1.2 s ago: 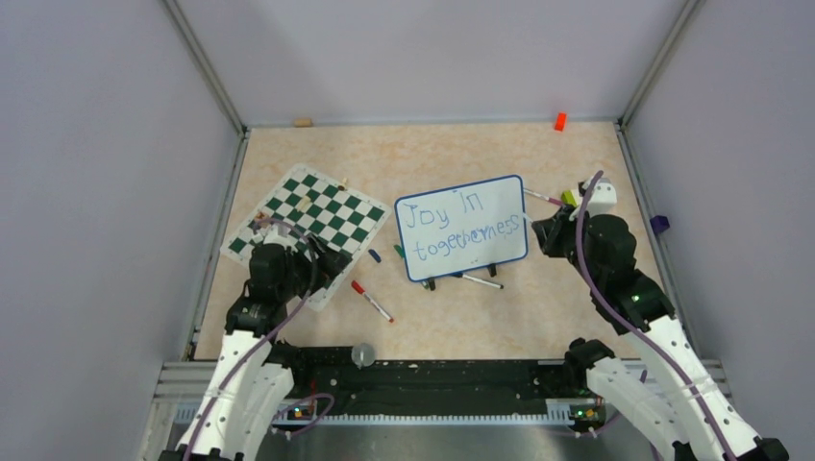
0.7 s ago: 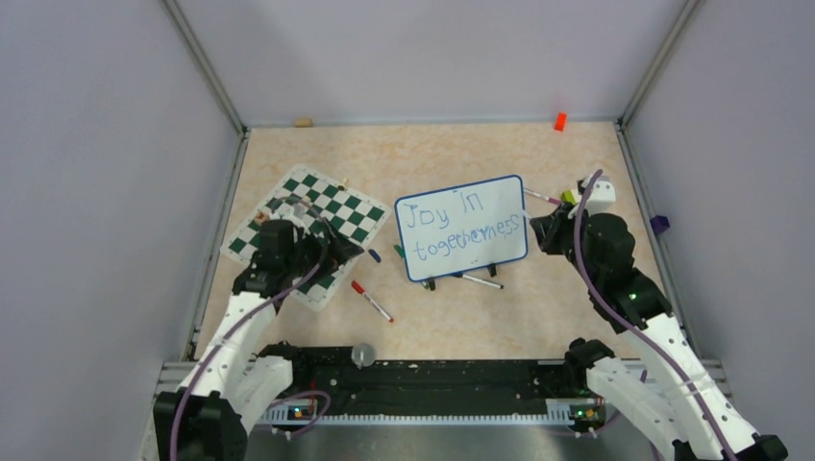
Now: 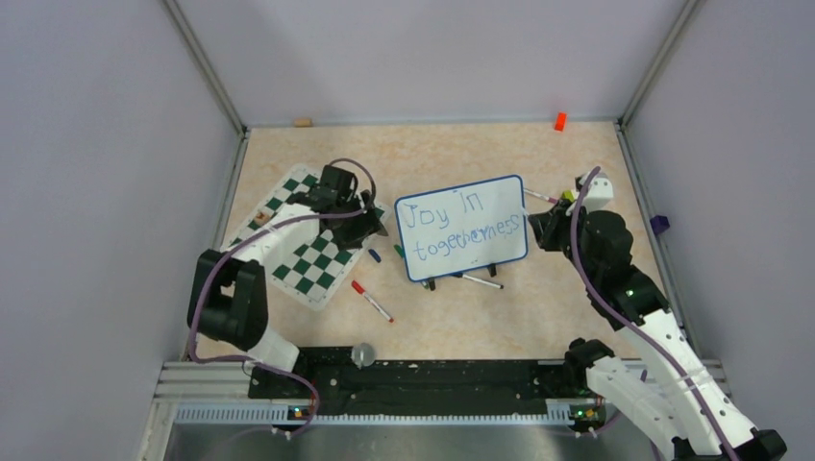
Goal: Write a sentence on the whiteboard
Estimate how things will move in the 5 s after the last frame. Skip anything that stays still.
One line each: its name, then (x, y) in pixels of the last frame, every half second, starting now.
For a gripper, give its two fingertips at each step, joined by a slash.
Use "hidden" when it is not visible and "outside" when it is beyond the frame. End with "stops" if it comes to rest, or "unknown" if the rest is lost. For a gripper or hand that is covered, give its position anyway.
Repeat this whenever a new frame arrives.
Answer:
blue marker cap: (374, 255) (371, 252) (367, 248) (363, 245) (365, 235) stops
white marker with blue tip: (541, 224) (529, 229) (516, 235) (502, 241) (450, 251) (408, 257) (397, 253) stops
robot's left gripper: (361, 245)/(384, 234) (366, 251)/(375, 247) (370, 252)/(370, 252) (360, 240)/(360, 240) (359, 223)/(359, 223) stops
robot's right gripper: (533, 215)/(535, 215) (532, 216)/(533, 216) (529, 217)/(530, 217) (499, 234)/(501, 233) (411, 270)/(412, 269) (398, 256)/(399, 255) (395, 249)/(396, 248) stops

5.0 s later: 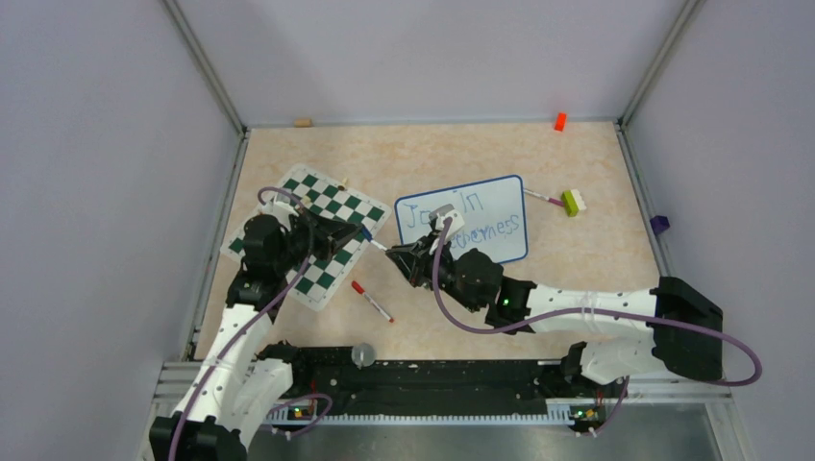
blue marker cap: (365, 233) (362, 220) (358, 208) (366, 217) (400, 268) (415, 294) stops
white marker with blue tip: (392, 253) (387, 240) (382, 228) (390, 233) (423, 280) (438, 306) stops
robot's left gripper: (360, 226)/(360, 226) (361, 218)/(361, 218) (354, 200)/(354, 200) (361, 208)/(361, 208) (375, 262)/(385, 253) (329, 260)/(359, 250) (316, 257)/(351, 250) (296, 243)/(331, 237) (277, 243)/(310, 233) (272, 229)/(302, 221) (271, 225)/(304, 216)
robot's right gripper: (389, 249)/(390, 248) (382, 235)/(384, 234) (370, 215)/(371, 214) (378, 218)/(379, 217) (417, 273)/(418, 272) (421, 297)/(438, 292) (464, 253)/(497, 250) (559, 236)/(597, 251) (553, 232)/(589, 241) (552, 227)/(586, 232) (552, 219)/(589, 226)

